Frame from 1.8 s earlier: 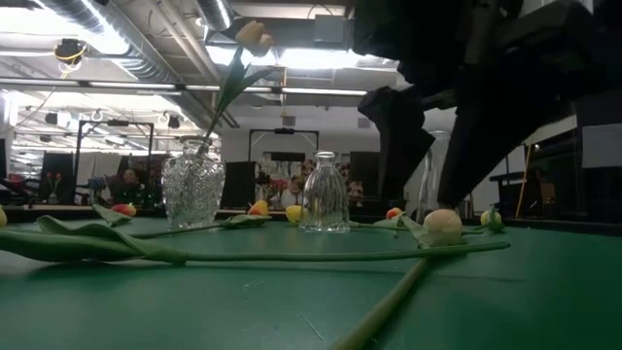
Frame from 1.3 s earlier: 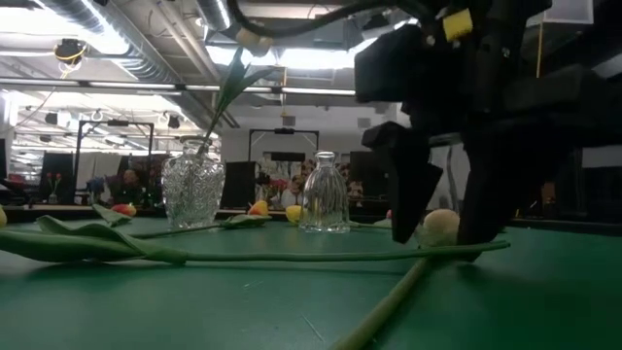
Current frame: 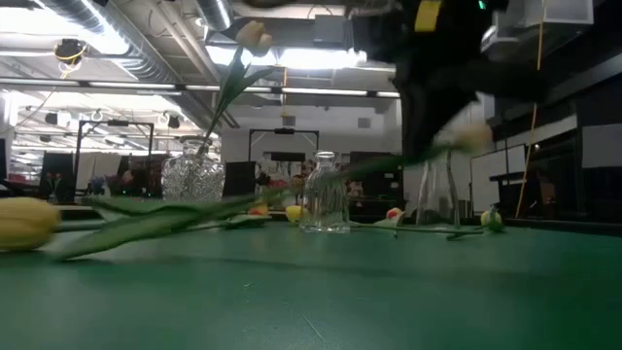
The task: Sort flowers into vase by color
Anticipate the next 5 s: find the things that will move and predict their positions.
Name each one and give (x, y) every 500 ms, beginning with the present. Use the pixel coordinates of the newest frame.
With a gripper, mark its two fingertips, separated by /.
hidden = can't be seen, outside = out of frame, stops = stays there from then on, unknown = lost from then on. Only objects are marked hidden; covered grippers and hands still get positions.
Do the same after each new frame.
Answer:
peach tulip: (340, 175) (342, 138) (345, 102) (328, 75) (312, 53) (298, 43) (277, 41) (264, 39) (267, 55) (245, 75) (246, 75)
yellow tulip: (131, 223) (142, 220) (153, 216) (172, 220) (185, 223) stops
robot's right gripper: (412, 146)/(412, 146) (396, 63)/(396, 63) (402, 62)/(402, 61) (378, 35)/(377, 35) (351, 7)/(351, 7) (331, 18)/(331, 18) (303, 14)/(303, 14) (301, 22)/(300, 21) (295, 32)/(295, 32) (280, 38)/(279, 38) (280, 37)/(279, 36)

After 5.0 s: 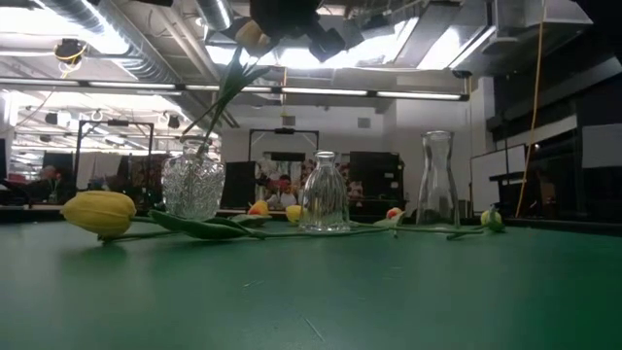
peach tulip: (246, 75) (251, 75) (251, 77) (252, 79) (252, 80) (254, 78) (267, 62) (267, 33) (233, 14) (202, 8) (192, 12)
robot's left gripper: (173, 4)/outside (173, 3)/outside (173, 3)/outside (173, 3)/outside (173, 3)/outside (173, 3)/outside outside outside outside outside outside
robot's right gripper: (280, 37)/(279, 36) (285, 38)/(284, 38) (276, 39)/(276, 39) (283, 46)/(283, 46) (280, 47)/(279, 46) (287, 41)/(286, 41) (292, 24)/(292, 23) (313, 3)/(313, 3) outside outside outside

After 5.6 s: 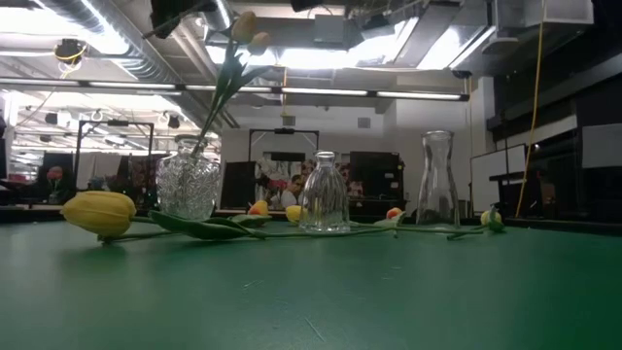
peach tulip: (180, 17) (183, 23) (192, 32) (202, 39) (207, 41) (208, 43) (201, 41) (189, 36) (186, 43) (188, 55) (191, 65)
robot's left gripper: (217, 9)/outside (221, 16)/(221, 2) (221, 13)/(221, 6) (227, 21)/(227, 20) (229, 22)/(229, 22) (229, 23)/(229, 23) (211, 6)/(211, 6) (194, 15)/(194, 15) (194, 40)/(194, 40) (196, 54)/(197, 53) (198, 65)/(198, 65)

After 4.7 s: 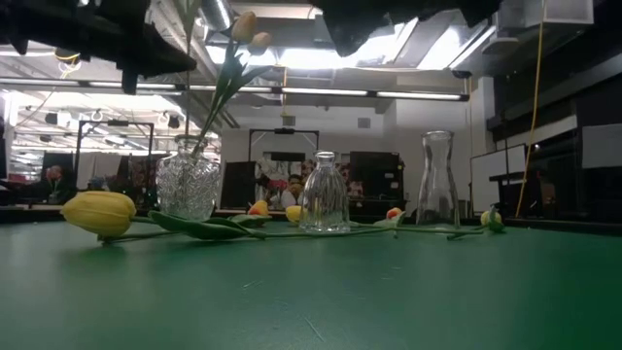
peach tulip: (189, 60) (193, 67) (198, 75) (202, 82) (210, 83) stops
robot's left gripper: (196, 67)/(197, 67) (202, 72)/(202, 72) (208, 84)/(208, 84) (199, 107)/(200, 105) (191, 123)/(193, 119) (185, 132)/(188, 126) (155, 121)/(151, 107) (111, 185)/(122, 175) (107, 206)/(119, 202) (107, 209)/(110, 208) (138, 186)/(132, 188)
robot's right gripper: outside outside outside outside outside (333, 25)/(324, 48) (325, 39)/(320, 59) (330, 42)/(324, 63) stops

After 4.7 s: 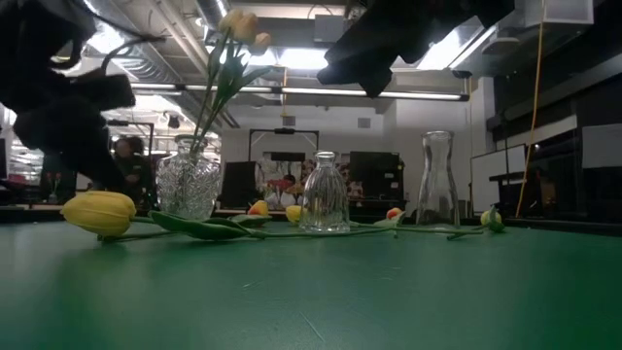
red and yellow tulip: hidden hidden hidden (121, 216) hidden (89, 216) stops
robot's left gripper: (129, 193)/(128, 194) (126, 193)/(115, 194) (124, 195)/(109, 197) (109, 236)/(93, 241) (110, 234)/(110, 234) (167, 161)/(167, 161) (162, 198)/(162, 197) (169, 186)/(173, 180) (159, 194)/(164, 188) (155, 194)/(158, 188) (143, 199)/(143, 194)
robot's right gripper: (330, 46)/(324, 65) (330, 46)/(324, 64) (328, 48)/(323, 66) (329, 49)/(323, 67) (328, 47)/(323, 67) (327, 30)/(321, 54) (328, 34)/(323, 57) (329, 34)/(323, 57) (332, 31)/(324, 53) (333, 32)/(325, 55) (332, 37)/(323, 57)

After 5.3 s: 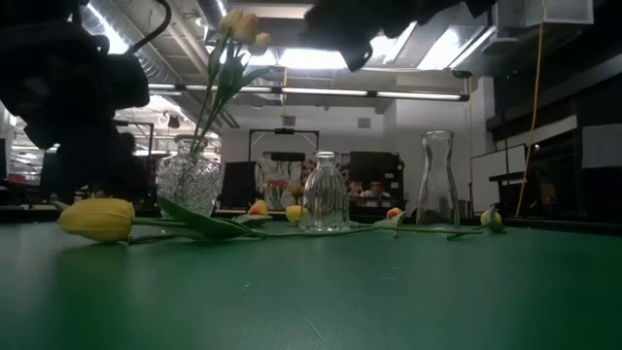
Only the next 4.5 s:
robot's left gripper: (141, 194)/(138, 181) (162, 183)/(160, 158) (164, 182)/(157, 160) (181, 158)/(166, 153) (154, 151)/(168, 132) (120, 168)/(143, 152) (146, 157)/(176, 136) (126, 168)/(157, 152) (122, 166)/(145, 158) (137, 160)/(161, 149)
robot's right gripper: (311, 2)/(304, 23) outside/(317, 16) (333, 4)/(322, 28) (343, 19)/(331, 42) (363, 41)/(349, 63) (366, 45)/(353, 66) (370, 49)/(357, 70) (370, 49)/(357, 70) (364, 46)/(351, 67) (364, 46)/(351, 67)

